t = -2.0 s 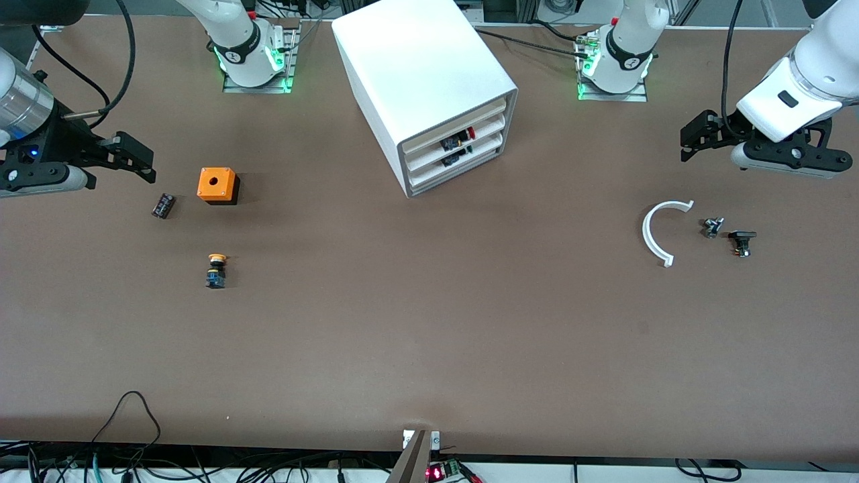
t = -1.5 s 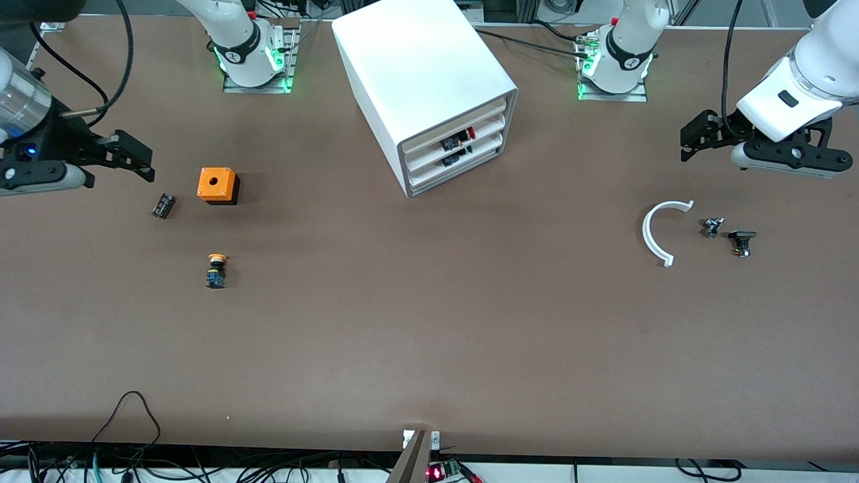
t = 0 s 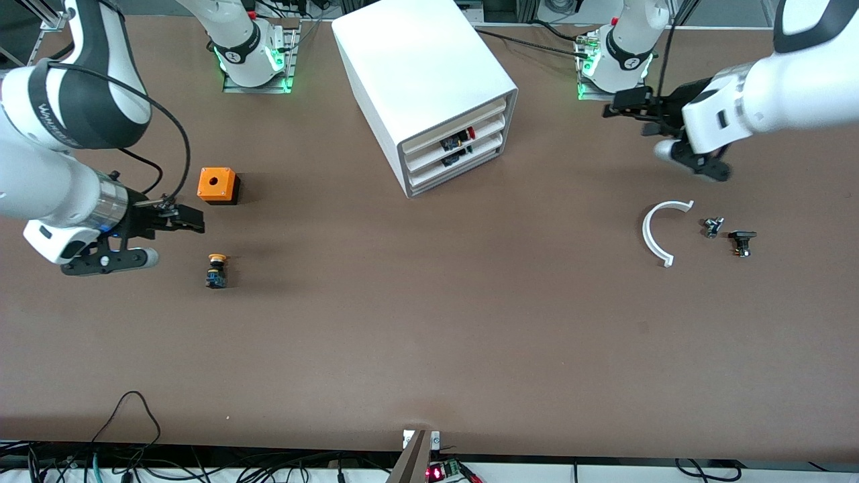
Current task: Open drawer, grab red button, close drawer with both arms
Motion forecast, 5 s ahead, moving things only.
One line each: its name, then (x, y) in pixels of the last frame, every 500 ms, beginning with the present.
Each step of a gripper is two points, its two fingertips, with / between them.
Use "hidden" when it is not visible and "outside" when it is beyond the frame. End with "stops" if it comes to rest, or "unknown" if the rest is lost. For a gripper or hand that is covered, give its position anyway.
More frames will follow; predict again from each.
red push button: (458, 138) (458, 138) (458, 138) (458, 138) (458, 138) (458, 139) (459, 139) (474, 164) (486, 182) stops
white drawer: (436, 102) (436, 102) (436, 102) (436, 102) (436, 102) (437, 103) (437, 104) (452, 130) (463, 150) stops
robot's left gripper: (605, 113)/(640, 130) (576, 115)/(598, 142) (541, 144)/(549, 169) (520, 147)/(521, 170) (498, 133)/(499, 146) (487, 128)/(489, 139) (487, 128)/(488, 132) (501, 153)/(501, 157) (516, 174)/(516, 181) (535, 162)/(535, 183) (565, 145)/(578, 160)
robot's right gripper: (154, 234)/(200, 229) (197, 235)/(244, 232) (236, 226)/(281, 234) (279, 218)/(319, 236) (331, 206)/(366, 233) (344, 206)/(375, 235) (364, 204)/(392, 236) (405, 187)/(432, 219) (441, 181)/(465, 214) (464, 180)/(487, 210) (468, 174)/(491, 202)

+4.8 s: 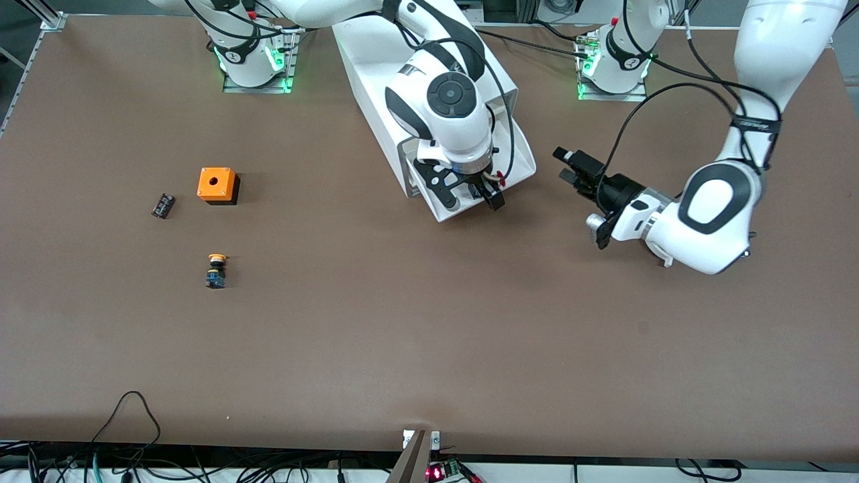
red push button: (487, 184) (487, 184) (487, 184) (462, 193) (426, 202) (363, 228) (299, 255) (258, 273) stops
white drawer: (464, 152) (464, 152) (464, 152) (464, 152) (464, 152) (464, 152) (464, 152) (464, 152) (461, 146) (451, 130) (441, 110)
robot's left gripper: (556, 151)/(561, 170) (576, 141)/(601, 152) (616, 163)/(664, 174) (651, 185)/(705, 193) (651, 214)/(703, 220) (594, 248)/(639, 241) (526, 237)/(563, 223) (489, 213)/(523, 197) (482, 206)/(515, 191) (460, 183)/(494, 170) (450, 168)/(484, 155)
robot's right gripper: (469, 175)/(492, 204) (468, 175)/(489, 199) (472, 184)/(483, 196) (454, 196)/(464, 209) (407, 210)/(420, 222) (342, 245)/(359, 251) (268, 273)/(285, 274) (246, 289)/(262, 288) (242, 288)/(257, 286) (243, 286)/(263, 283) (218, 297)/(256, 293)

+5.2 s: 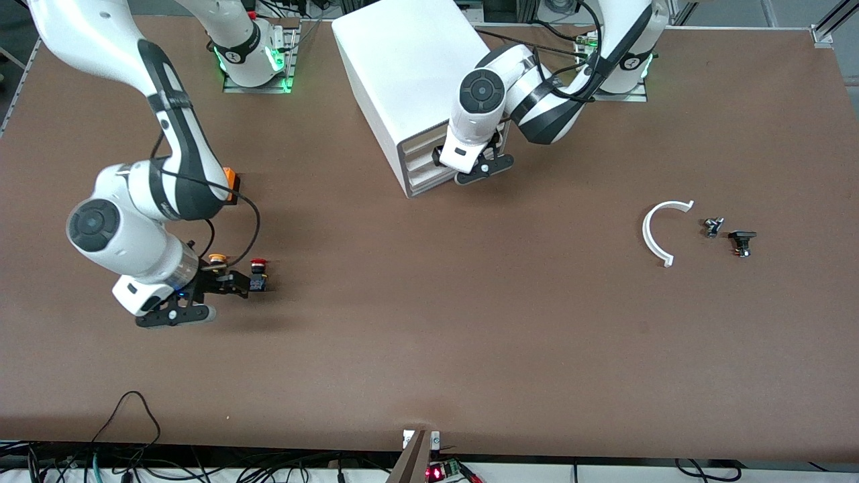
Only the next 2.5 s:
robot's left gripper: (446, 162)/(479, 149) (448, 158)/(482, 146) (518, 181)/(562, 173) (622, 203)/(673, 210) (697, 182)/(746, 195) (704, 170)/(757, 182)
robot's right gripper: (204, 299)/(244, 295) (164, 276)/(212, 270) (134, 244)/(186, 239) (85, 204)/(139, 205) (98, 162)/(151, 164) (103, 155)/(155, 157)

